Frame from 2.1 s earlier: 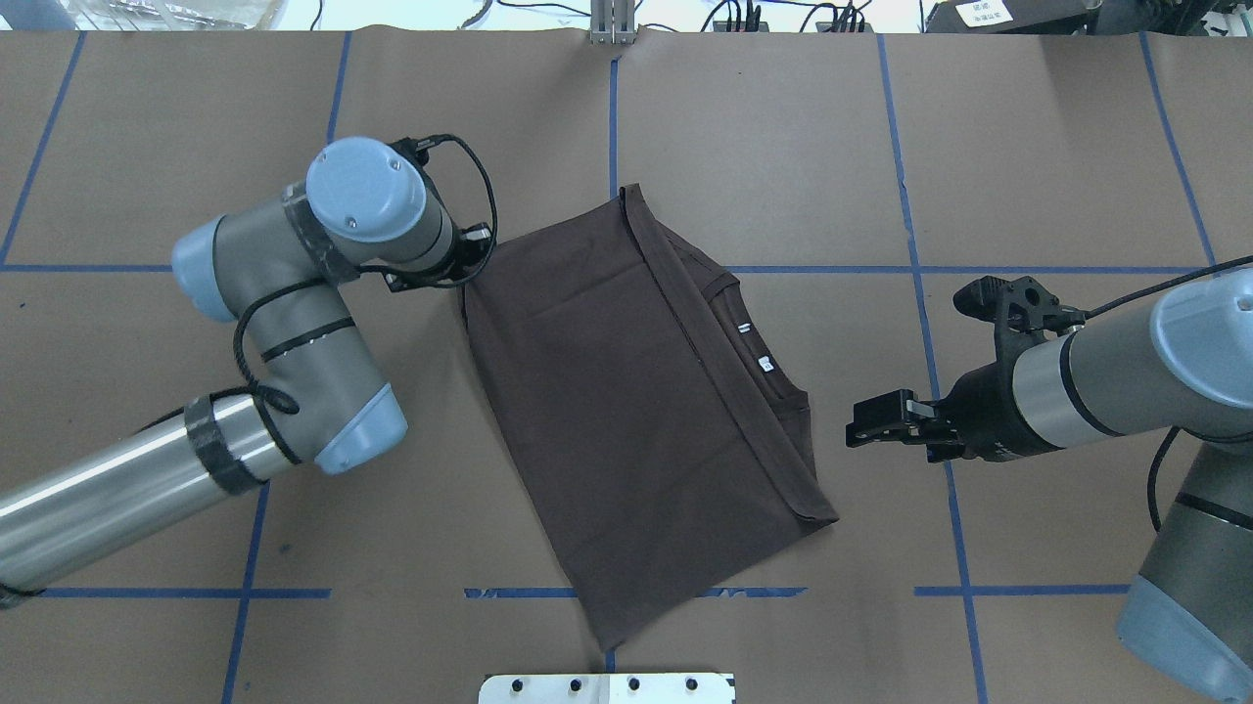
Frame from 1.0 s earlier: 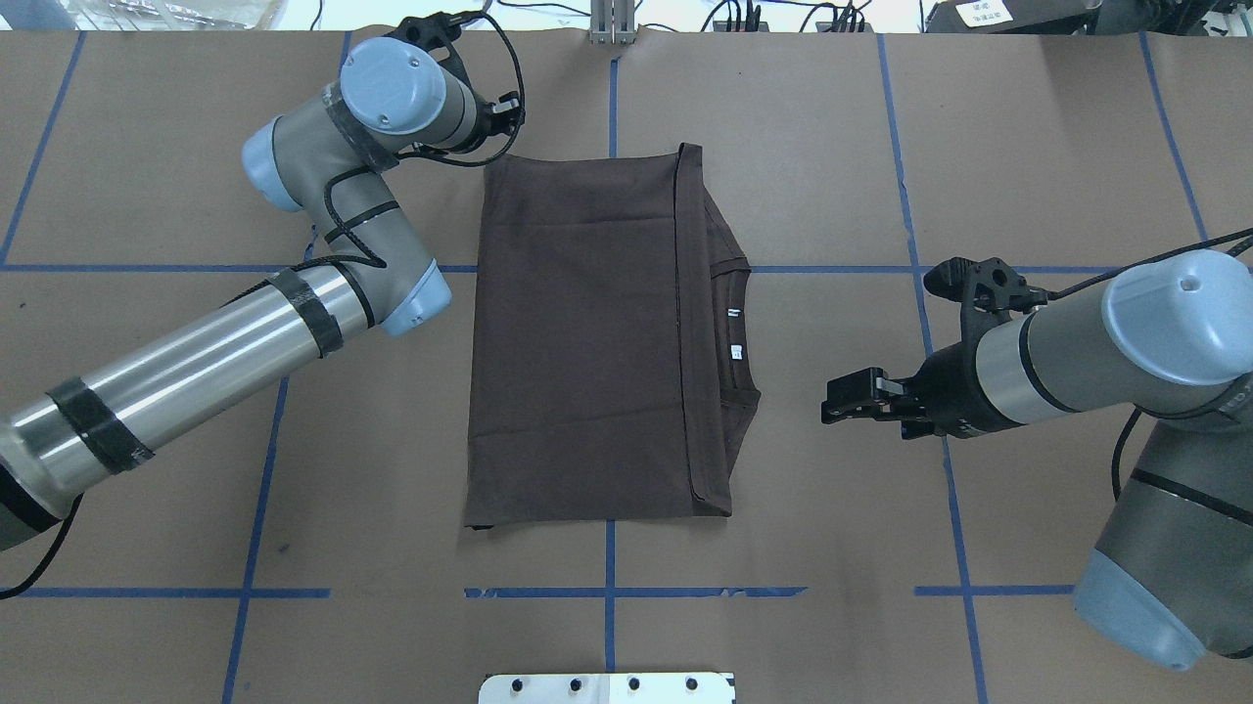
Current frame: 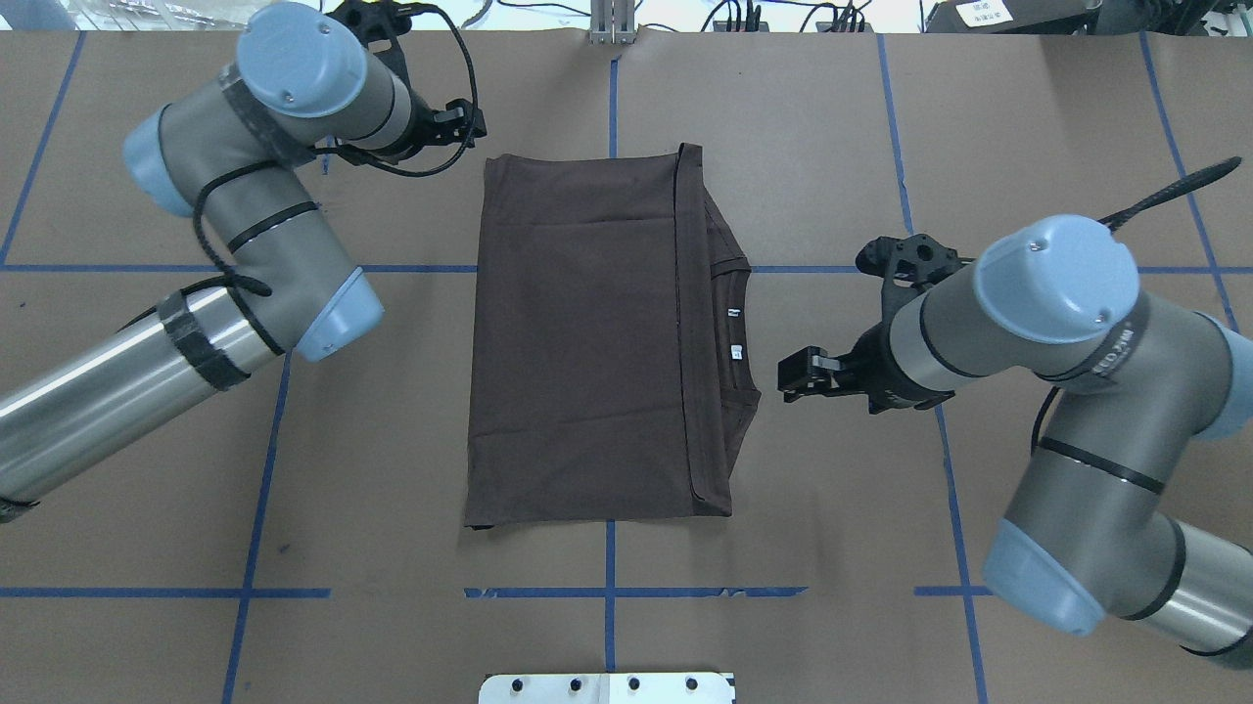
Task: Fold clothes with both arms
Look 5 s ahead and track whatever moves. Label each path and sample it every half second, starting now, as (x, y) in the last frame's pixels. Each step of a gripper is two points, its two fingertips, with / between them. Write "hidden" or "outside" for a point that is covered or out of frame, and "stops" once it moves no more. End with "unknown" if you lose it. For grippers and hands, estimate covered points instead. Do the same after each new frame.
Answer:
robot's left gripper: (396, 156)/(467, 141) (367, 223)/(446, 209) (362, 262)/(442, 249) (360, 266)/(440, 253) (359, 271)/(438, 258) (360, 276)/(439, 263) (362, 276)/(441, 264) (379, 292)/(457, 279) (386, 298)/(464, 284) (407, 360)/(483, 340) (447, 499)/(519, 466)
robot's right gripper: (788, 395)/(866, 405) (702, 432)/(784, 431) (668, 473)/(744, 467) (674, 488)/(748, 480) (685, 485)/(758, 476) (696, 485)/(770, 475) (711, 484)/(785, 473) (744, 478)/(818, 465) (789, 464)/(864, 447) (749, 436)/(829, 421) (718, 428)/(799, 417)

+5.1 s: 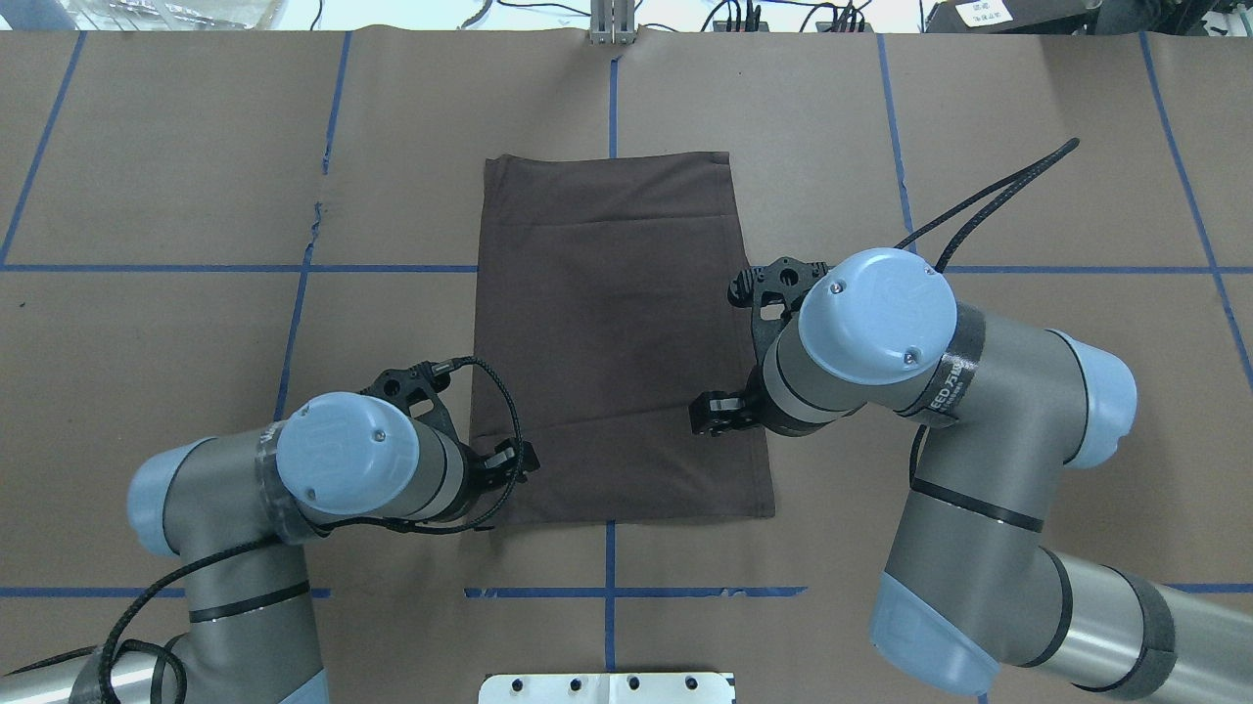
robot's left gripper: (448, 506)/(520, 473) (454, 535)/(519, 503) (467, 526)/(511, 504) (476, 516)/(504, 502) (493, 509)/(494, 508) (493, 497)/(494, 496) (492, 492)/(493, 492) stops
robot's right gripper: (717, 427)/(799, 417) (715, 425)/(797, 415) (715, 423)/(798, 414) (716, 423)/(798, 413) (716, 423)/(798, 414) (692, 446)/(773, 464) (670, 455)/(739, 493) (676, 467)/(740, 512) (680, 481)/(742, 527) (687, 485)/(748, 530) (691, 493)/(737, 527)

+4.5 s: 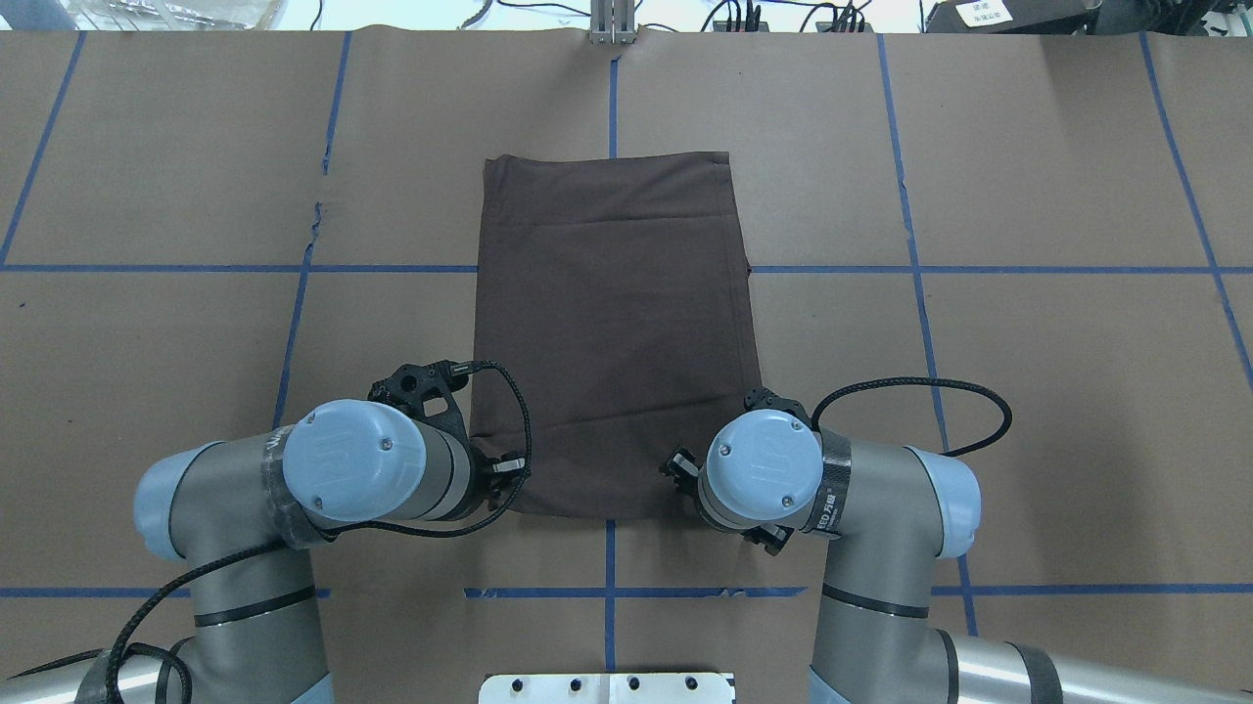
dark brown T-shirt: (615, 342) (616, 342) (619, 344) (623, 349) (622, 351) (619, 365) (599, 424) (597, 419) (596, 387) (595, 362) (593, 334)
robot's left gripper: (493, 487)/(495, 487) (495, 486)/(496, 486) (495, 487)/(497, 486) (497, 486)/(498, 485) (501, 485)/(502, 485) (497, 511)/(499, 511) (441, 597)/(443, 596) (474, 559)/(476, 558) (492, 406)/(493, 406) (479, 357)/(480, 356) (476, 277)/(477, 276)
robot's right gripper: (687, 485)/(748, 530) (691, 493)/(737, 527) (691, 498)/(725, 523) (691, 506)/(694, 508) (685, 498)/(688, 500) (685, 509)/(689, 512) (691, 561)/(694, 563) (682, 500)/(685, 502) (668, 370)/(671, 373) (656, 319)/(659, 322) (651, 270)/(654, 273)

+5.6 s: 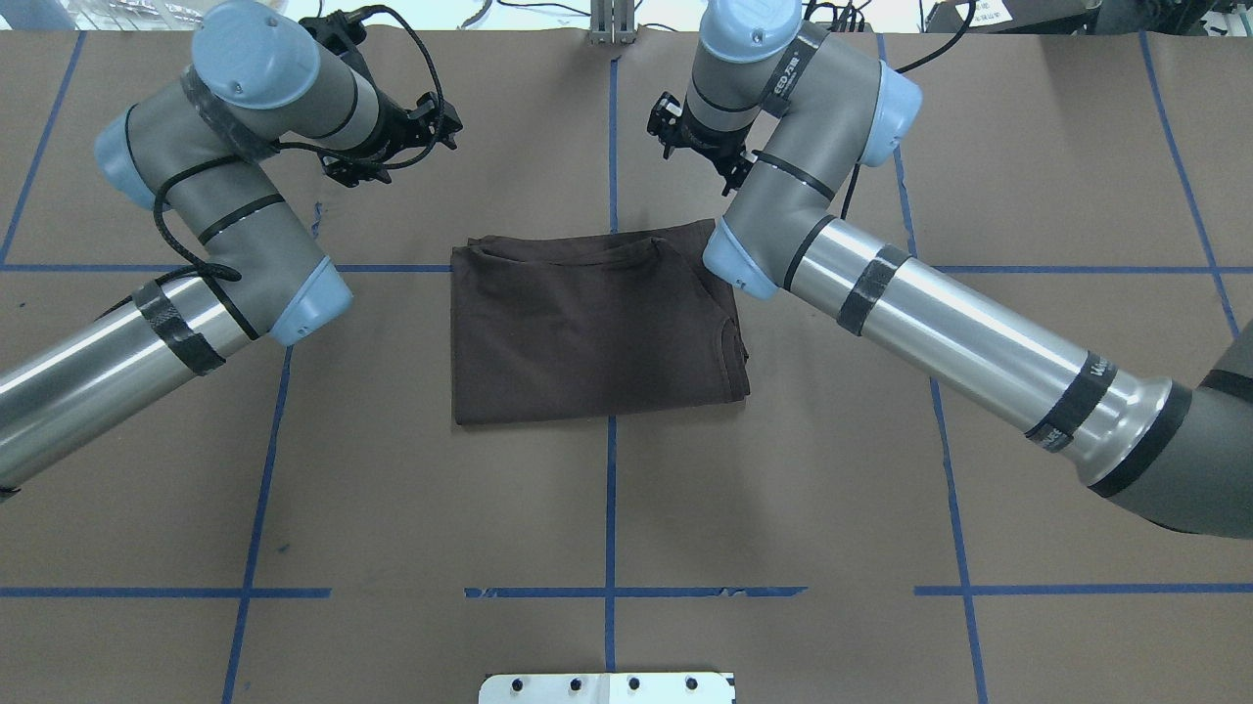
robot's left gripper: (392, 174)/(448, 145) (264, 161)/(333, 144) outside/(38, 144) outside outside outside outside outside outside stops
robot's right gripper: (675, 158)/(724, 188) (817, 110)/(887, 130) (1150, 137)/(1232, 127) outside outside outside outside outside outside outside outside

